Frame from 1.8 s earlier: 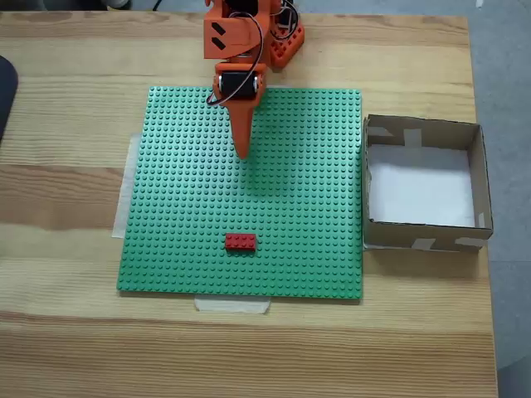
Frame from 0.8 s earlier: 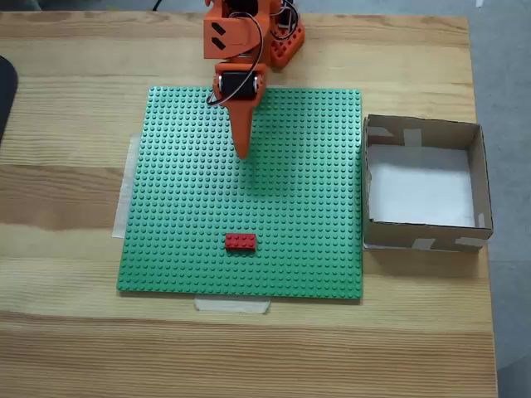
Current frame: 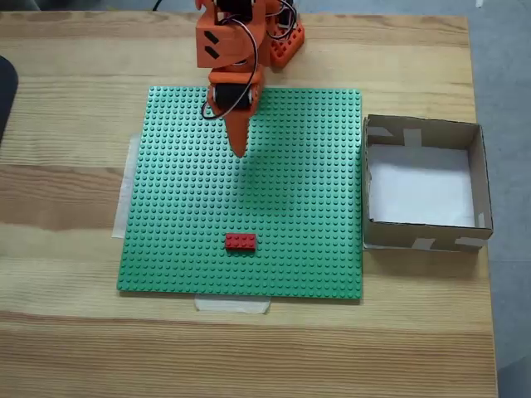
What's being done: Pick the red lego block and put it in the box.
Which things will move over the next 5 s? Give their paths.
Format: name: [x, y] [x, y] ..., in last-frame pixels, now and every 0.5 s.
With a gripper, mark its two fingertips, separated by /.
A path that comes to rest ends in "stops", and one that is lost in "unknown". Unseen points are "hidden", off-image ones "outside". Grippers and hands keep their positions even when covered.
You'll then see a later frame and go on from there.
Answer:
red lego block: [241, 241] [241, 241] [241, 241] [241, 241] [241, 241] [241, 241] [241, 241] [242, 243] [244, 245] [260, 230] [318, 199]
orange robot gripper: [240, 156]/[240, 153] [229, 172]/[229, 168] [223, 188]/[224, 182] [223, 221]/[225, 199] [229, 241]/[230, 215] [235, 260]/[236, 230] [236, 265]/[237, 235] [238, 260]/[239, 236] [240, 256]/[240, 238] [259, 240]/[258, 223] [320, 208]/[316, 192]

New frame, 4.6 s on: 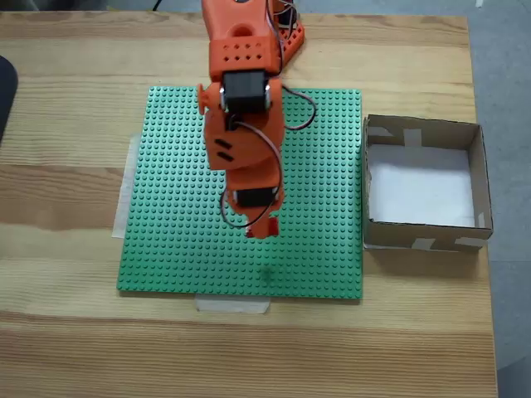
red lego block: [262, 227] [326, 195] [400, 155] [425, 148] [432, 149] [433, 180] [431, 200] stops
orange robot gripper: [261, 237]/[261, 221] [329, 203]/[324, 187] [407, 161]/[397, 148] [434, 153]/[422, 143] [442, 155]/[429, 143] [446, 158]/[430, 146] [438, 156]/[422, 145] [393, 150]/[383, 142] [328, 144]/[325, 140] [277, 152]/[276, 148] [241, 158]/[241, 153]

